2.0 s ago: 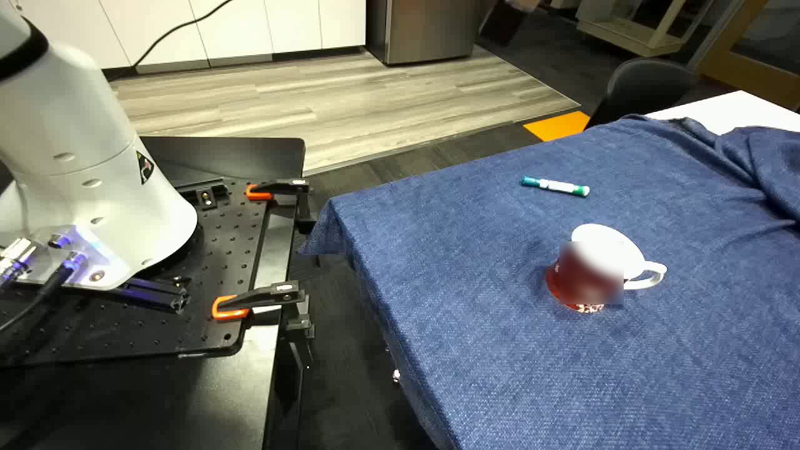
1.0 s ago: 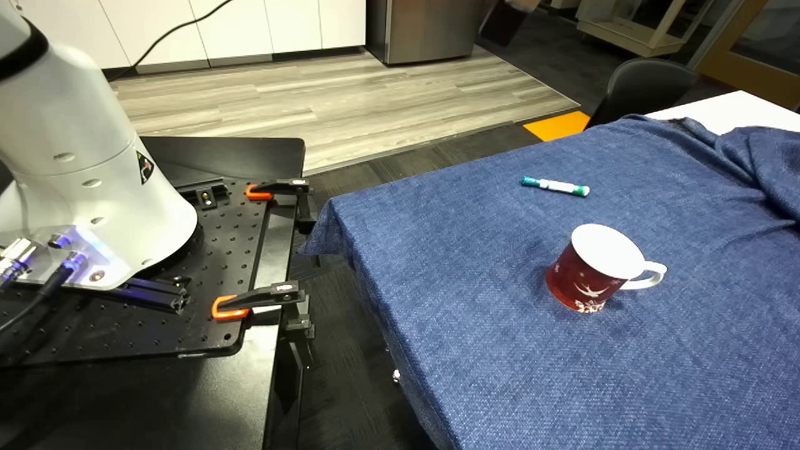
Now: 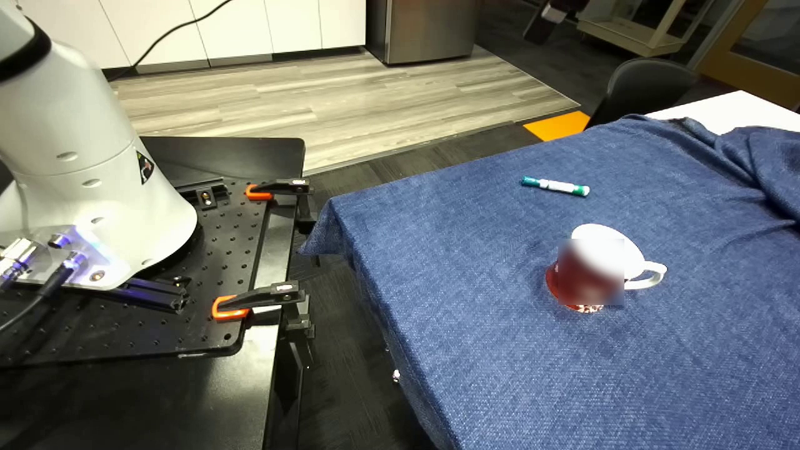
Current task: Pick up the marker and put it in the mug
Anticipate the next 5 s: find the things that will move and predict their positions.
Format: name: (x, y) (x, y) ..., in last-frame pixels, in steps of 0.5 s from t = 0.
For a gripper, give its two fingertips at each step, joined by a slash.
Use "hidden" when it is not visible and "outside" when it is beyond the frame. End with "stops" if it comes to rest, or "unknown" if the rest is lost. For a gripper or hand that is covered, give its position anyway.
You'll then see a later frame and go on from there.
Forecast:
gripper: (536, 41)/outside (564, 62)/(565, 25) (562, 96)/(558, 65) (564, 98)/(561, 67) (567, 120)/(559, 91) (569, 141)/(558, 114) (565, 167)/(556, 140) (566, 189)/(558, 161) (566, 194)/(560, 171) (566, 195)/(560, 175) (562, 194)/(558, 182)

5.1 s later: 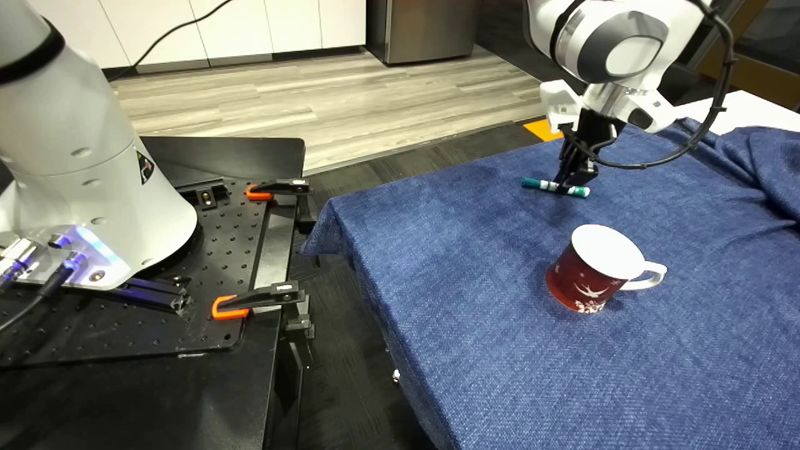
green and white marker: (556, 188) (559, 163) (561, 139) (556, 122) (569, 121) (598, 135) (623, 148) (640, 152) (652, 149) (665, 153) (686, 167)
gripper: (561, 193)/(558, 183) (564, 186)/(562, 180) (568, 147)/(566, 141) (565, 112)/(562, 106) (572, 125)/(570, 120) (602, 136)/(602, 133) (620, 149)/(625, 148) (642, 155)/(652, 156) (646, 149)/(658, 151) (651, 153)/(665, 157) (678, 165)/(693, 169)

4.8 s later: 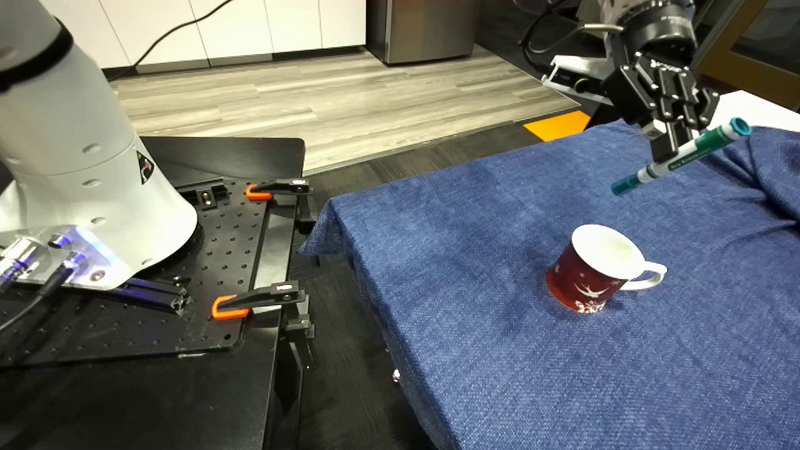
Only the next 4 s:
green and white marker: (681, 157) (694, 181) (678, 199) (659, 226) (629, 256) (614, 267) stops
gripper: (666, 159)/(681, 162) (683, 181)/(696, 184) (668, 200)/(680, 202) (652, 225)/(663, 227) (630, 246)/(643, 249) (614, 233)/(656, 243) (654, 180)/(716, 187) (707, 94)/(799, 100) (708, 70)/outside

